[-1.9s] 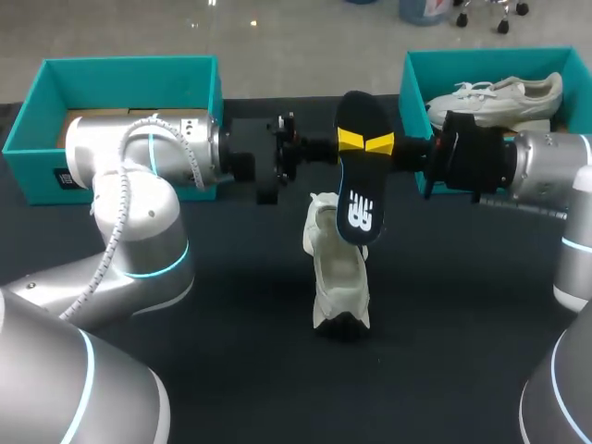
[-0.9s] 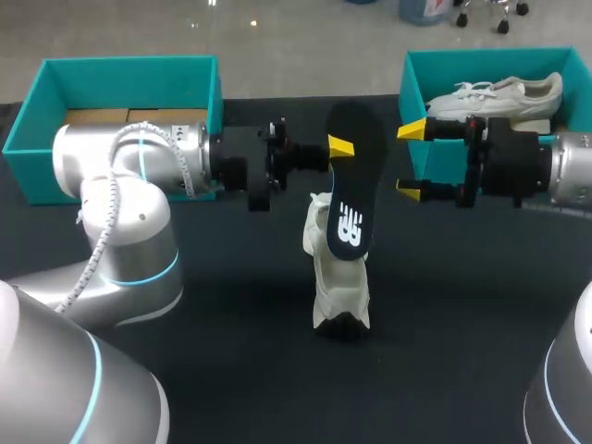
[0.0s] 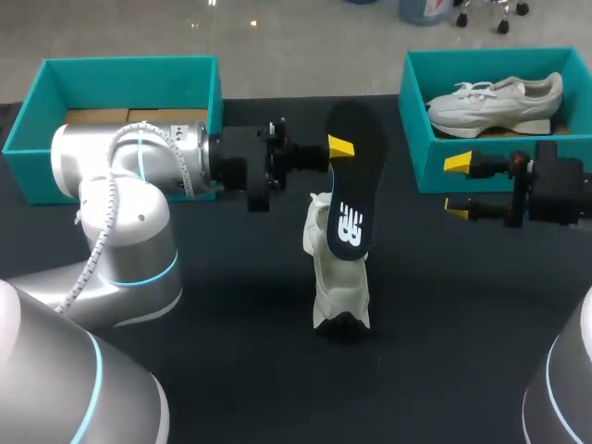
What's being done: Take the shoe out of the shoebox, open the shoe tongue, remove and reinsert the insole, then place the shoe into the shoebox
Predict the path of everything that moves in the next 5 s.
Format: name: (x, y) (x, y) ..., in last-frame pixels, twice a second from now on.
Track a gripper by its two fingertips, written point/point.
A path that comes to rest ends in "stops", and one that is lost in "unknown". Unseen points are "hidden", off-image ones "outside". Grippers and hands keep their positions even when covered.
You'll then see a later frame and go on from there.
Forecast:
black insole: (354, 177) (354, 177) (354, 177) (356, 179) (348, 202) (330, 225) (324, 250) (328, 270) (332, 276) (334, 272) (339, 266)
robot's left gripper: (351, 152)/(351, 154) (351, 152)/(351, 154) (351, 152)/(351, 154) (351, 152)/(351, 154) (351, 174)/(351, 177) (331, 219)/(331, 223) (331, 238)/(331, 242) (328, 267)/(328, 271) (332, 270)/(332, 274) (330, 270)/(330, 274) (339, 262)/(338, 266)
robot's right gripper: (442, 167)/(443, 202) (468, 177)/(478, 213) (496, 182)/(515, 218) (500, 184)/(520, 221) stops

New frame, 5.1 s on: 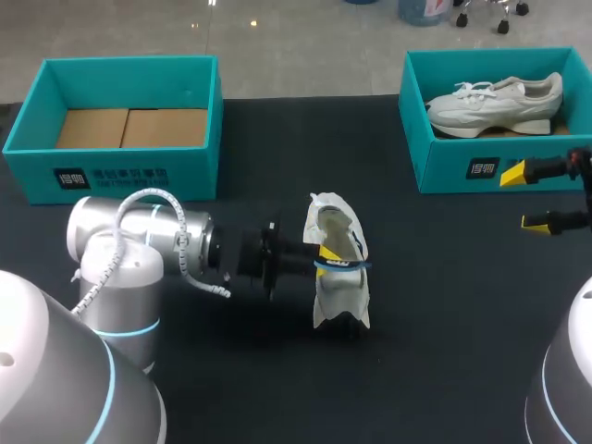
black insole: (340, 265) (341, 271) (343, 262) (343, 268) (340, 266) (340, 262) (342, 257) (340, 254) (340, 250) stops
robot's left gripper: (340, 263)/(339, 266) (339, 269)/(339, 272) (340, 260)/(340, 264) (341, 263)/(340, 268) (342, 257)/(341, 273) (338, 268)/(338, 271) (341, 258)/(341, 261) (346, 261)/(345, 273) (342, 263)/(341, 267) (351, 250)/(349, 272) (339, 271)/(339, 275)

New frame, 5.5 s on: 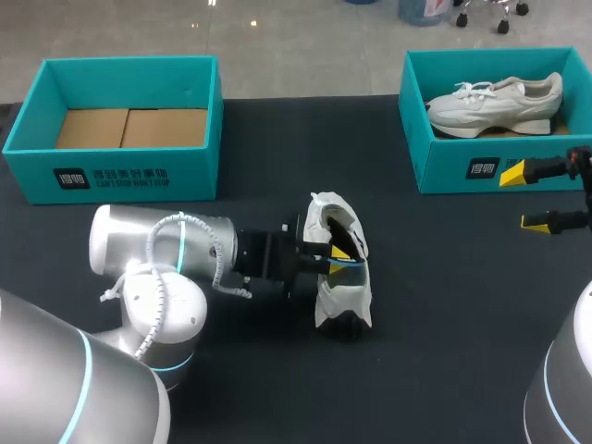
robot's left gripper: (346, 260)/(346, 264) (344, 259)/(341, 278) (334, 272)/(333, 274) (344, 268)/(343, 270) (334, 259)/(331, 276) (335, 274)/(335, 275) (322, 265)/(321, 266) (314, 261)/(313, 261) (326, 257)/(325, 257) (342, 270)/(341, 270) (348, 278)/(347, 278)

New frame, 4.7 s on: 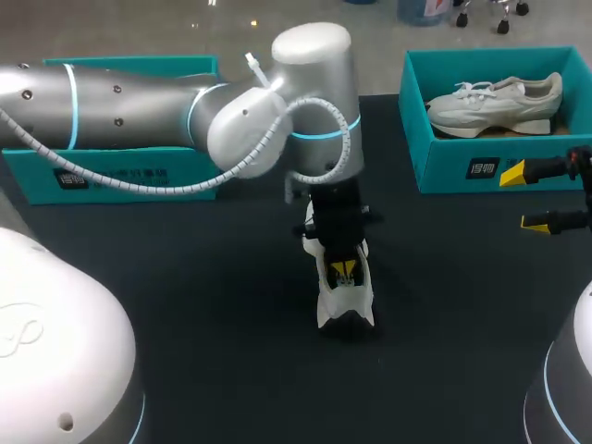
robot's left gripper: (345, 272)/(344, 273) (347, 286)/(347, 286) (349, 278)/(349, 278) (344, 283)/(344, 283) (350, 282)/(350, 282) (350, 294)/(349, 294) (347, 276)/(347, 276) (338, 249)/(335, 250) (355, 251)/(317, 255) (352, 235)/(306, 242) (350, 222)/(304, 230)

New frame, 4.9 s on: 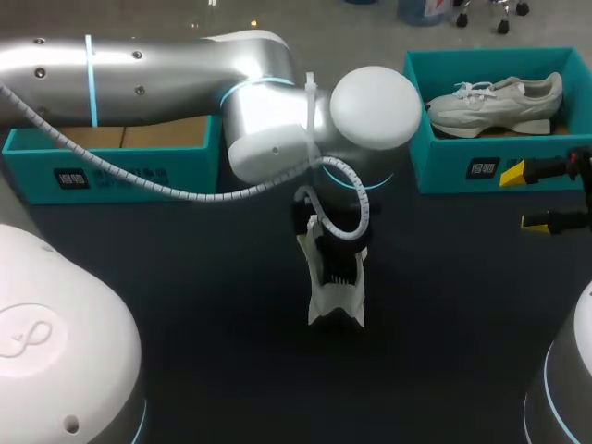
robot's left gripper: (351, 227)/(305, 234) (345, 198)/(298, 206) (320, 194)/(305, 201) (311, 199)/(310, 200) (320, 221)/(320, 222) (325, 209)/(325, 209) (326, 225)/(325, 225) (335, 215)/(335, 215) (338, 235)/(338, 235) (332, 227)/(331, 228) (334, 228)/(334, 228)

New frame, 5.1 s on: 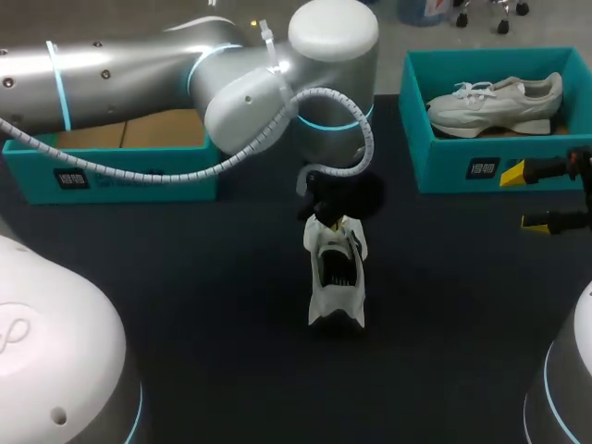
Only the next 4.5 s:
white sneaker: (336, 265) (336, 265) (336, 265) (336, 265) (336, 265) (336, 265) (335, 264) (334, 258) (333, 236) (332, 200)
robot's left gripper: (332, 228)/(332, 229) (329, 239)/(329, 239) (341, 251)/(339, 267) (345, 261)/(342, 301) (339, 285)/(340, 323) (342, 298)/(343, 331) (338, 304)/(340, 331) (337, 315)/(337, 323) (339, 304)/(339, 311) (330, 273)/(330, 281)

